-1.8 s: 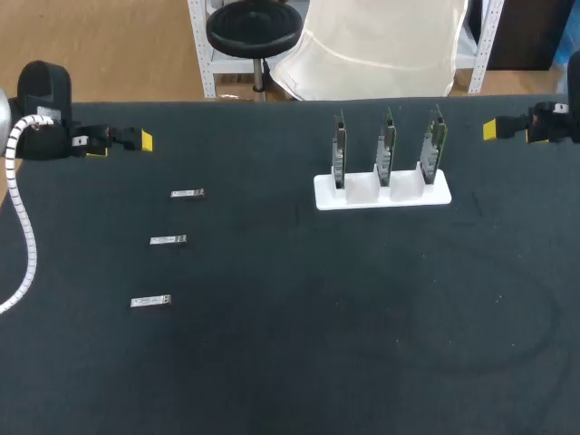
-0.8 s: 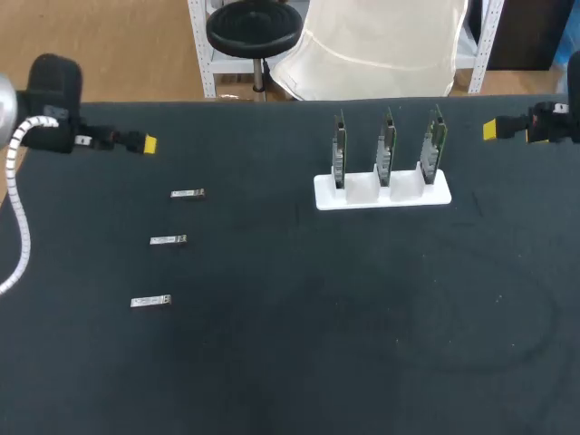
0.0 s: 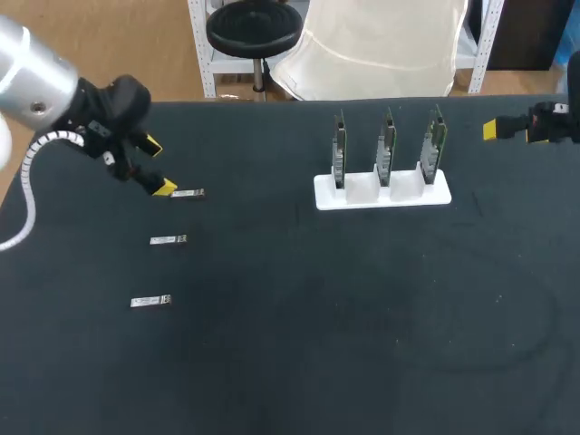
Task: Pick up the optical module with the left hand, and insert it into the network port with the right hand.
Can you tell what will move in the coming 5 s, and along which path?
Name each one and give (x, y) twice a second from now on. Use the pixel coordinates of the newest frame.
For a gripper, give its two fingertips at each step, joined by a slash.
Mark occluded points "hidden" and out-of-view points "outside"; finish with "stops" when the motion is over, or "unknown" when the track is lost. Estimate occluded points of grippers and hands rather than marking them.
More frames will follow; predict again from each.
silver optical module: (188, 194) (188, 194) (188, 194) (188, 194) (188, 194) (188, 194) (189, 195) (190, 195) (189, 176) (185, 126) (204, 69)
robot's left gripper: (157, 154)/(170, 189) (165, 166)/(162, 207) (166, 171)/(167, 211) (170, 175)/(172, 214) (175, 175)/(177, 213) (173, 178)/(175, 215) (175, 180)/(177, 217) (175, 189)/(176, 213) (178, 190)/(179, 194) (174, 138)/(177, 141) (192, 83)/(196, 86)

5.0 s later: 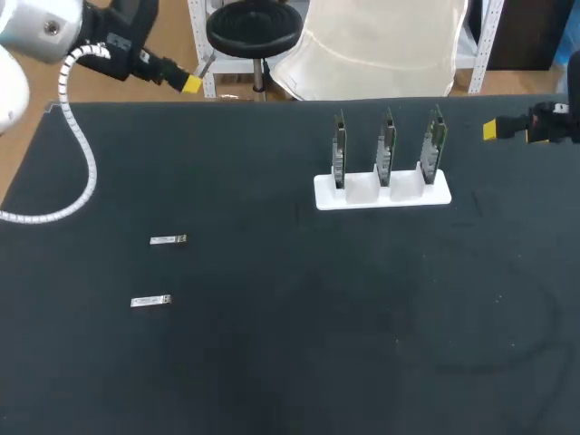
silver optical module: (204, 69) (239, 56) (271, 52) (307, 55) (335, 60) (345, 67) (346, 75) (346, 81) (346, 86) stops
robot's left gripper: (192, 83)/(196, 86) (231, 67)/(234, 71) (267, 64)/(268, 69) (306, 75)/(307, 80) (333, 73)/(333, 77) (342, 82)/(343, 86) (343, 89)/(344, 93) (342, 95)/(343, 99) (343, 99)/(344, 103) stops
robot's right gripper: (488, 134)/(527, 137) (488, 134)/(527, 137) (488, 134)/(527, 137) (488, 134)/(527, 137) (488, 134)/(527, 137) (488, 134)/(527, 137) (488, 134)/(527, 137) (488, 134)/(527, 137) (488, 134)/(527, 137) (488, 134)/(527, 137) (473, 109)/(509, 96)

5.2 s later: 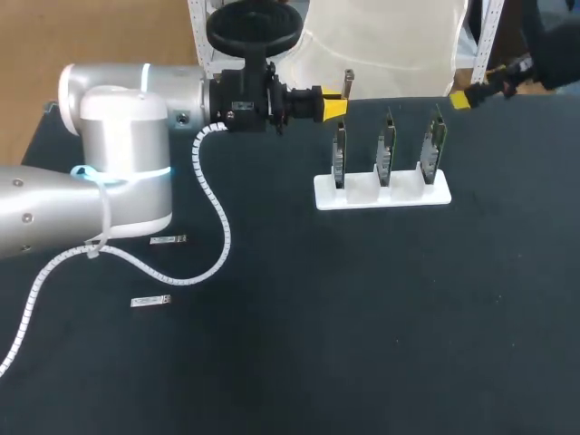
robot's right gripper: (456, 101)/(487, 81) (418, 85)/(430, 55) (394, 96)/(386, 67) (384, 93)/(368, 71) (382, 94)/(364, 74) (381, 98)/(368, 75) (373, 94)/(367, 64) (361, 96)/(355, 66) (351, 93)/(343, 65) (349, 91)/(341, 64) (348, 85)/(343, 69)

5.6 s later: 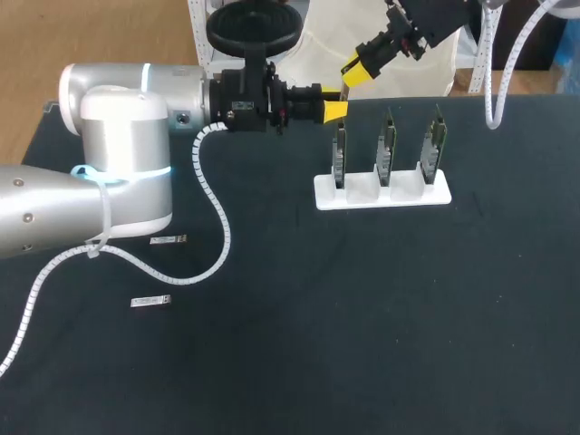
silver optical module: (346, 88) (347, 89) (347, 91) (349, 92) (350, 94) (351, 95) (351, 95) (349, 98) (343, 103) stops
robot's left gripper: (343, 99)/(345, 106) (337, 91)/(344, 121) (318, 100)/(326, 137) (307, 107)/(314, 142) (311, 116)/(319, 150) (312, 121)/(320, 155) stops
robot's right gripper: (345, 80)/(344, 76) (347, 80)/(346, 76) (348, 82)/(347, 77) (350, 82)/(348, 78) (351, 85)/(350, 80) (351, 85)/(350, 81) (352, 85)/(351, 80) (351, 88)/(349, 83) (342, 97)/(341, 92) (340, 101)/(339, 96) (339, 101)/(338, 97)

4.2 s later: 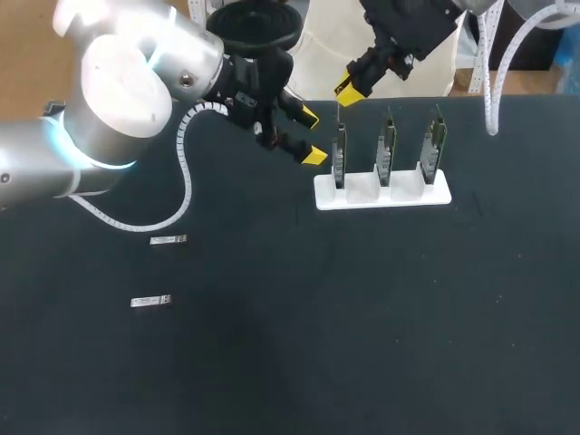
silver optical module: (341, 106) (340, 106) (339, 106) (339, 107) (342, 111) (343, 109) (343, 110) (343, 112) (343, 115) (341, 127) (341, 130)
robot's right gripper: (341, 100)/(339, 95) (341, 100)/(340, 95) (338, 101)/(337, 96) (339, 99)/(338, 94) (341, 106)/(340, 100) (341, 101)/(341, 96) (341, 104)/(340, 98) (340, 102)/(339, 96) (340, 107)/(339, 102) (341, 111)/(338, 93) (358, 105)/(350, 79)

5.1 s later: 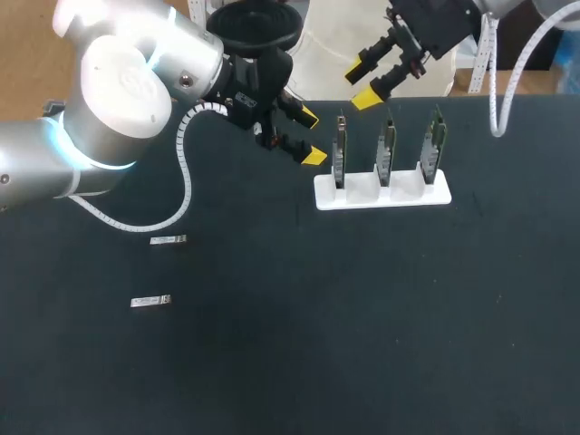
robot's right gripper: (355, 103)/(348, 81) (341, 99)/(341, 98) (339, 107)/(339, 106) (338, 112)/(338, 112) (337, 114)/(337, 114) (338, 116)/(338, 116) (339, 118)/(339, 118) (339, 118)/(339, 118) (337, 109)/(337, 109) (371, 90)/(371, 90) (406, 97)/(406, 97)

